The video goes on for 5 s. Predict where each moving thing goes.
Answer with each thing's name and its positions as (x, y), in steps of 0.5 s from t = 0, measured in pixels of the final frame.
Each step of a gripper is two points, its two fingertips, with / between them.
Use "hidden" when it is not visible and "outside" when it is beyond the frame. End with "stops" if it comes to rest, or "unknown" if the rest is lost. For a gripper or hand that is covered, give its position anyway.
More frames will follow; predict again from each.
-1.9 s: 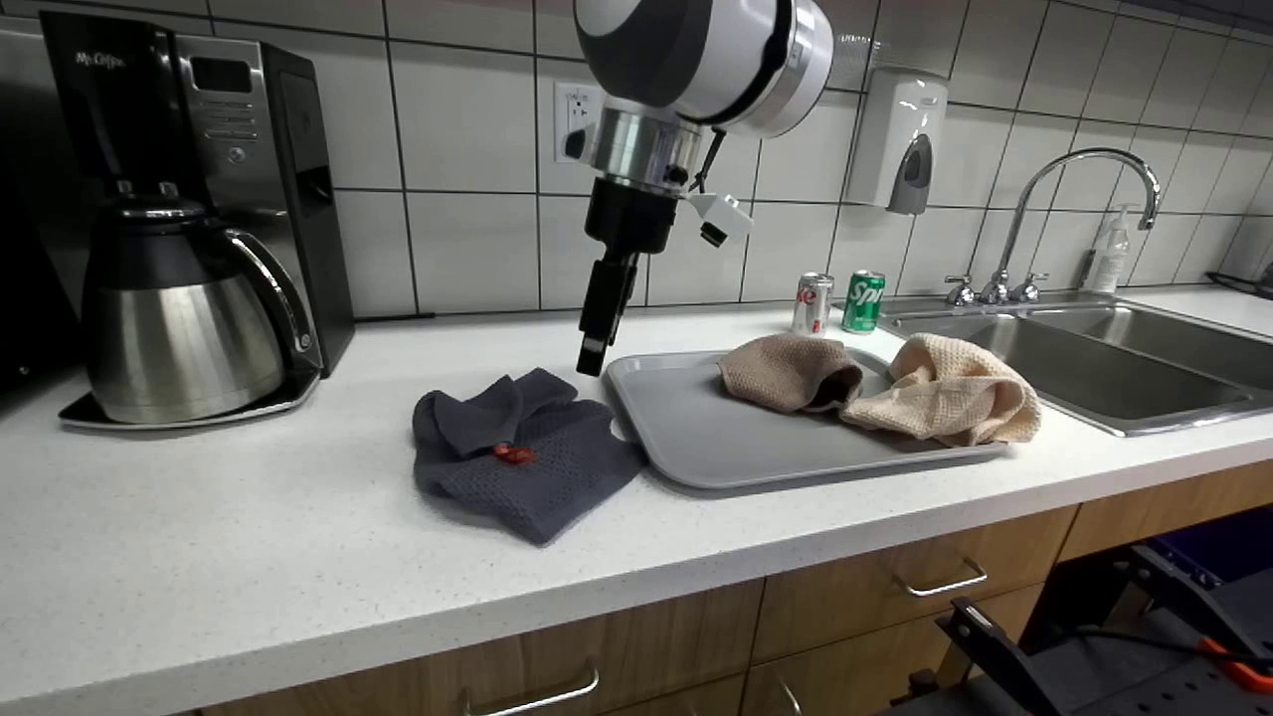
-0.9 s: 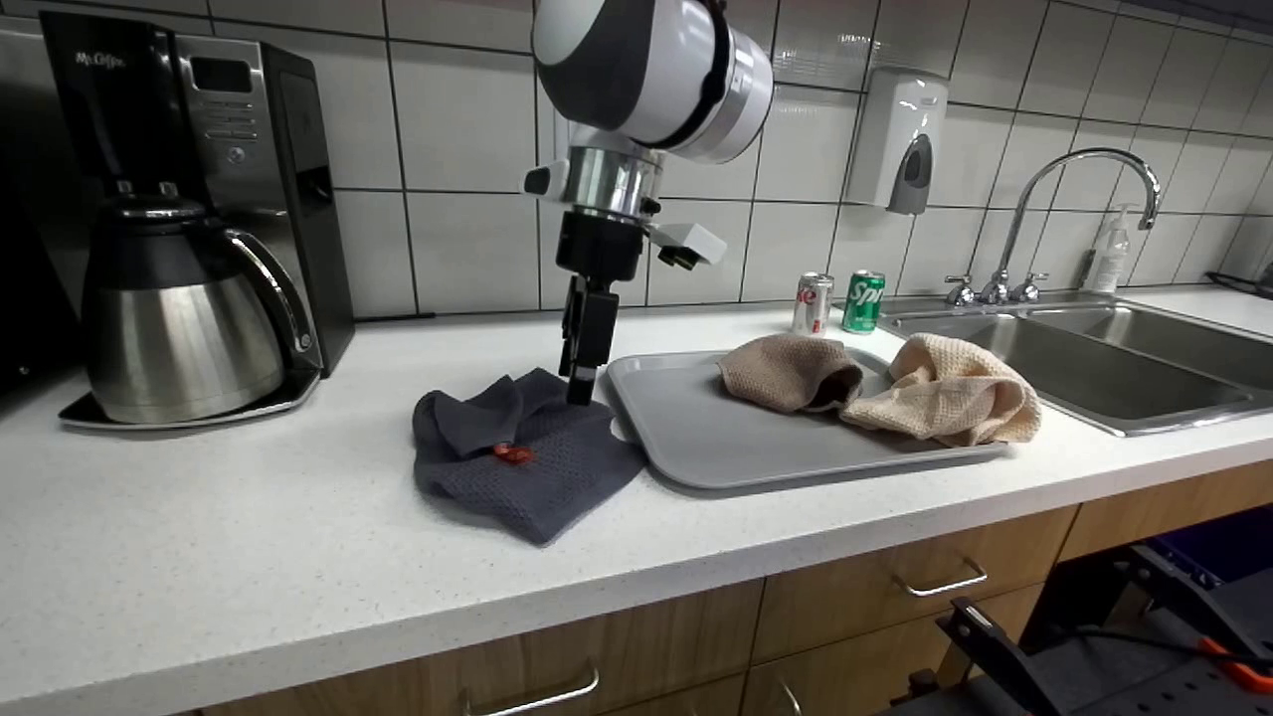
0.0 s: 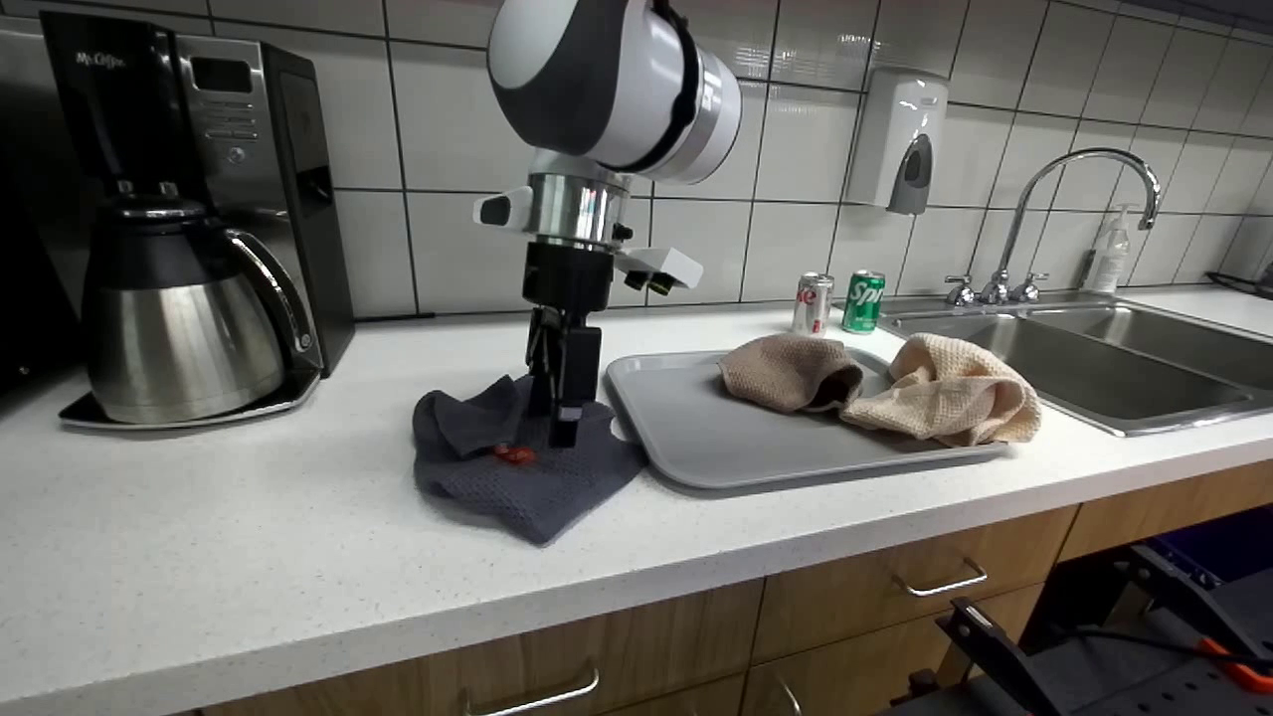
dark blue-gray towel: (525, 452) (525, 452) (525, 452) (523, 452) (522, 453) (520, 455) (514, 452) (508, 447) (502, 444) (501, 434) (515, 413)
gripper: (537, 415)/(564, 444) (533, 429)/(561, 459) (532, 428)/(560, 458) (532, 428)/(560, 458) (527, 430)/(563, 462) (518, 433)/(558, 465) (529, 448)/(549, 464) (533, 447)/(535, 448) (524, 441)/(526, 443) (520, 418)/(522, 419) (532, 383)/(534, 385)

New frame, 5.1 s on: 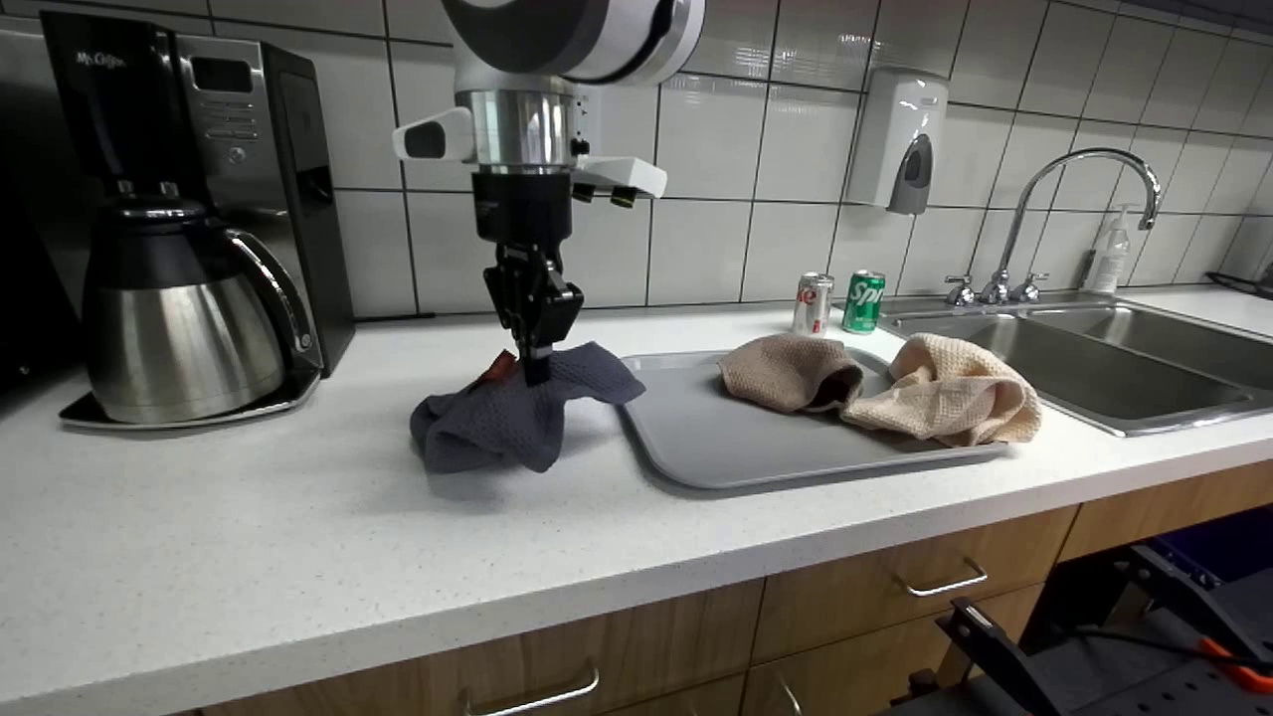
dark blue-gray towel: (517, 410) (540, 394) (579, 390) (600, 370) (622, 350) (648, 335) (681, 332) (713, 342) (745, 354) (773, 361) (794, 366)
gripper: (534, 378)/(536, 379) (554, 353)/(557, 354) (589, 351)/(591, 352) (621, 326)/(624, 327) (643, 294)/(646, 295) (673, 259)/(676, 260) (717, 256)/(720, 257) (768, 274)/(770, 276) (819, 296)/(821, 297) (852, 295)/(854, 296) (871, 303)/(873, 304)

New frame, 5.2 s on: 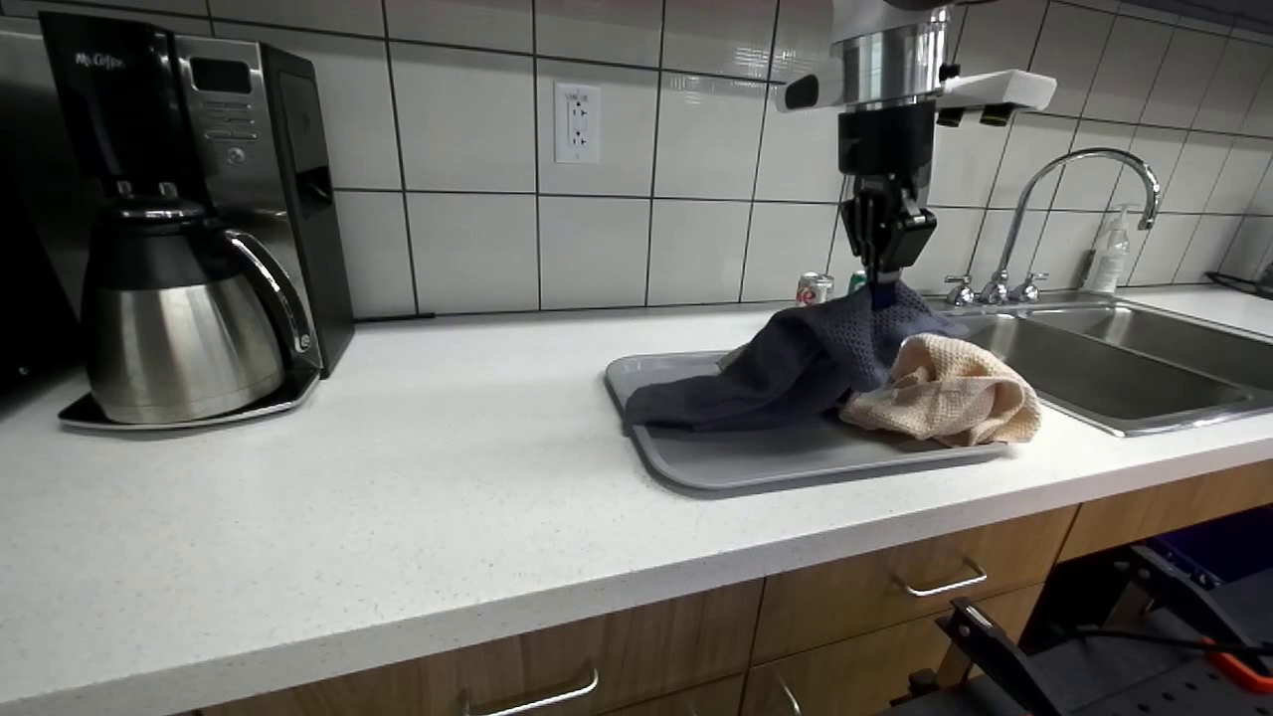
dark blue-gray towel: (802, 368) (799, 374) (796, 379) (790, 385) (774, 393) (759, 400) stops
gripper: (878, 303)/(880, 304) (878, 301)/(880, 302) (867, 311)/(869, 312) (830, 346)/(832, 348) (801, 353)/(802, 355) (779, 378)/(781, 379) (758, 371)/(772, 384) (739, 341)/(775, 376) (762, 322)/(797, 364) (792, 301)/(823, 348) (820, 283)/(847, 333)

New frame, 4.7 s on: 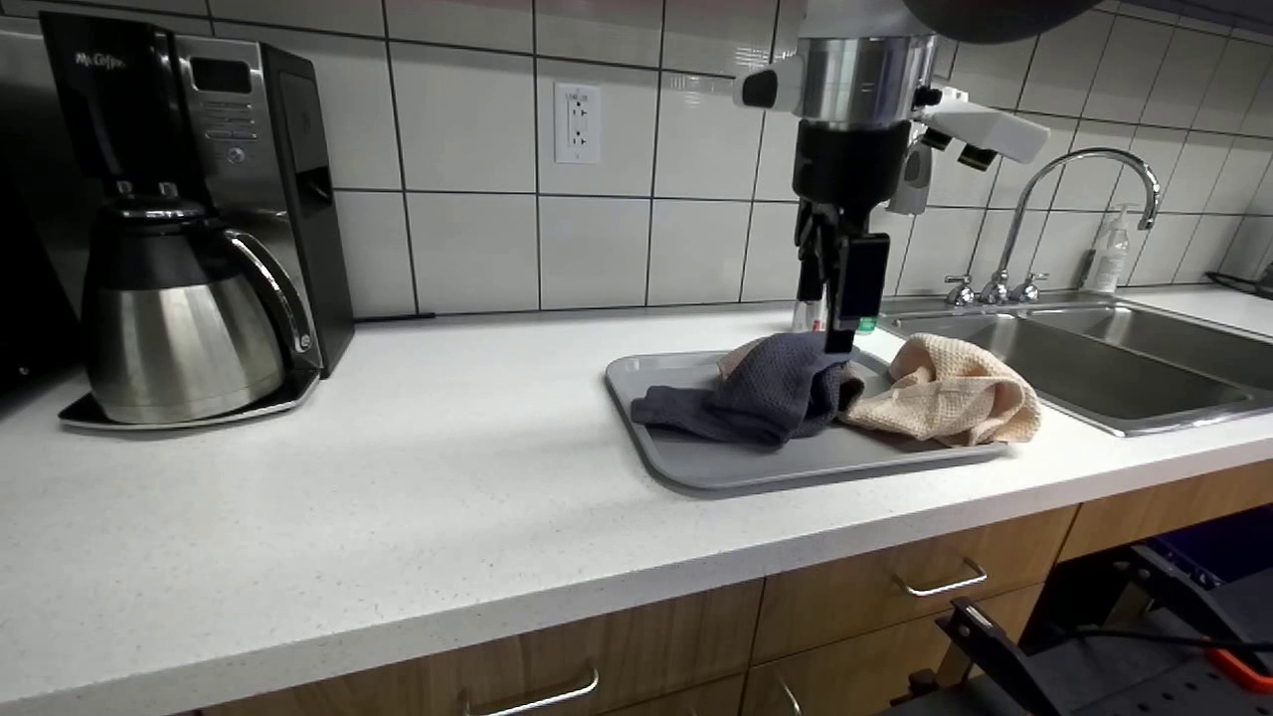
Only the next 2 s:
gripper: (805, 300)/(836, 348) (823, 271)/(845, 320) (838, 250)/(849, 297) (851, 243)/(856, 286) (859, 240)/(862, 281)

